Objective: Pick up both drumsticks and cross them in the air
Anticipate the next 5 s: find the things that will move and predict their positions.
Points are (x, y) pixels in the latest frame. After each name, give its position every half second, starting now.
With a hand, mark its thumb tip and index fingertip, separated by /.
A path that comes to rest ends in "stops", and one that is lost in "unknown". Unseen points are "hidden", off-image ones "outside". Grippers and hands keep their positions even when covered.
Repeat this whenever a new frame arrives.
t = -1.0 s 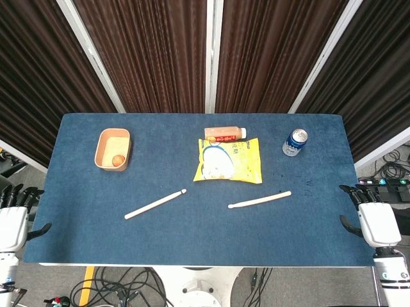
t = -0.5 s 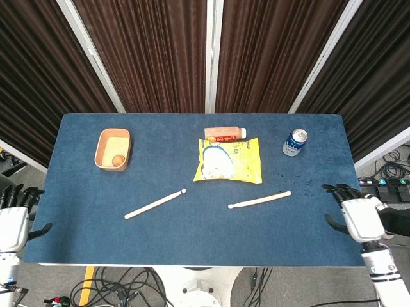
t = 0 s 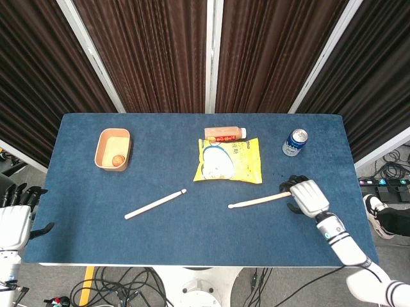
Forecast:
wooden drumstick: (259, 200) (259, 200) (259, 200) (258, 197) (264, 180) (279, 170) (280, 171) (279, 173) (279, 174) (278, 175) (279, 181)
wooden drumstick: (155, 204) (155, 204) (155, 204) (155, 204) (155, 204) (155, 204) (155, 204) (155, 204) (155, 203) (154, 200) (156, 188)
left robot hand: (54, 224)/(47, 191) (54, 224)/(47, 191) (53, 224)/(47, 192) (59, 220)/(55, 187) (94, 204)/(94, 179) (127, 211)/(130, 190) (137, 217)/(140, 200) (141, 217)/(140, 204) (142, 217)/(140, 205) (140, 215)/(140, 204) (141, 205)/(142, 194)
right robot hand: (288, 204)/(280, 189) (278, 202)/(270, 190) (277, 201)/(270, 190) (277, 200)/(270, 190) (285, 185)/(281, 175) (299, 177)/(296, 167) (299, 178)/(296, 168) (297, 180)/(294, 169) (296, 181)/(293, 170) (295, 182)/(292, 171) (295, 189)/(292, 178)

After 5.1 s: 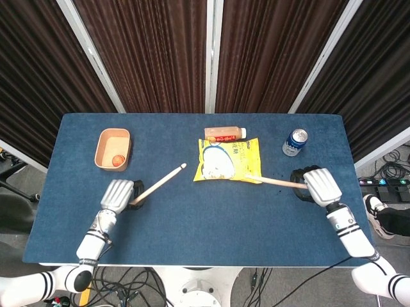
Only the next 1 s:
wooden drumstick: (279, 182) (239, 186) (214, 185)
wooden drumstick: (157, 185) (186, 180) (209, 183)
left robot hand: (141, 203)/(142, 193) (167, 196)/(172, 184) (188, 198)/(192, 185)
right robot hand: (295, 190)/(291, 179) (259, 199)/(256, 188) (232, 199)/(231, 188)

